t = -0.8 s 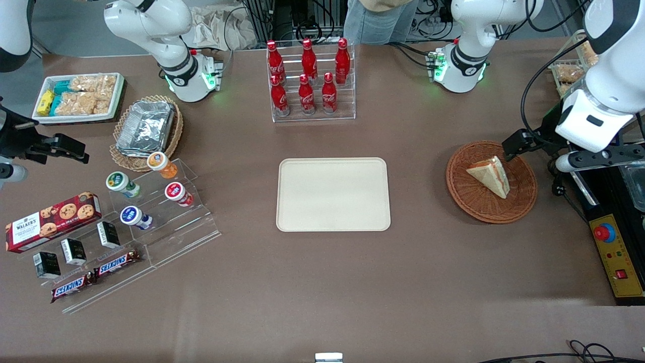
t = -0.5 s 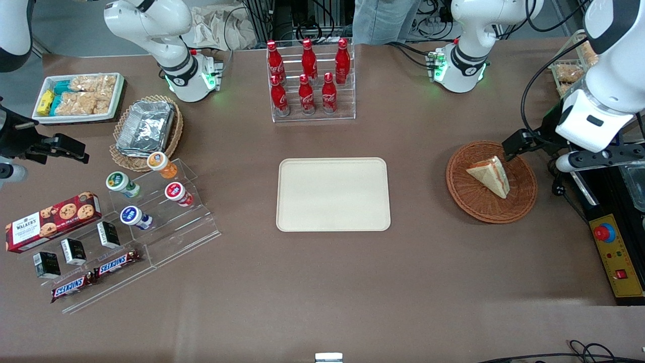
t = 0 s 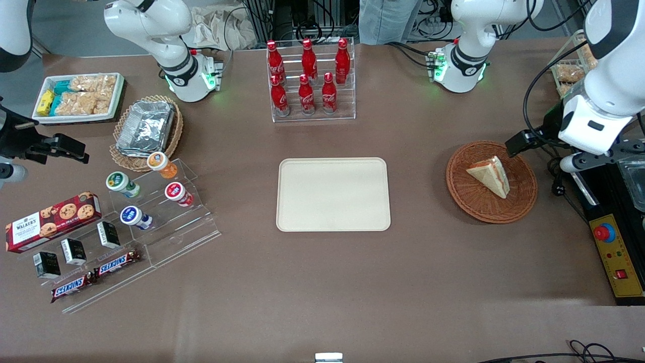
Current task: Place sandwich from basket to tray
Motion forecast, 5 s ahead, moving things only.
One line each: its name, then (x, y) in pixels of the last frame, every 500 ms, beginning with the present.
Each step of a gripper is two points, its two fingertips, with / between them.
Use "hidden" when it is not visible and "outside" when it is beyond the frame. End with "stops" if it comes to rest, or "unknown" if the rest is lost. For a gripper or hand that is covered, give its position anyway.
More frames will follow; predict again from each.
triangular sandwich: (491, 176) (491, 176) (491, 176) (491, 176) (491, 176) (491, 176) (491, 176) (490, 177) (495, 177) (498, 171) (473, 166)
gripper: (509, 155)/(546, 145) (505, 142)/(535, 128) (497, 151)/(522, 134) (491, 159)/(512, 142) (490, 166)/(508, 149) (485, 177)/(501, 160) (480, 179)/(497, 163) (482, 177)/(491, 168) (487, 178)/(492, 173) (496, 161)/(502, 158) (475, 149)/(482, 148)

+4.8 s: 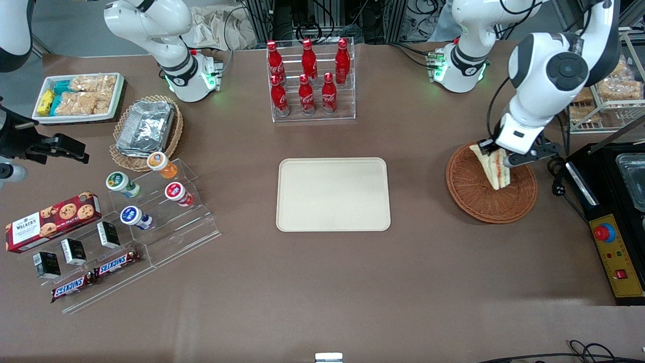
triangular sandwich: (493, 165) (450, 166) (406, 166) (386, 177) (377, 185) (377, 189) (377, 192) hidden hidden hidden (377, 192)
gripper: (487, 154)/(494, 152) (452, 149)/(460, 148) (400, 147)/(408, 146) (376, 156)/(383, 155) (369, 170)/(375, 170) (370, 177)/(376, 177) (372, 181)/(380, 181) (371, 187)/(398, 185) (386, 194)/(419, 189) (451, 182)/(487, 179) (503, 168)/(541, 163)

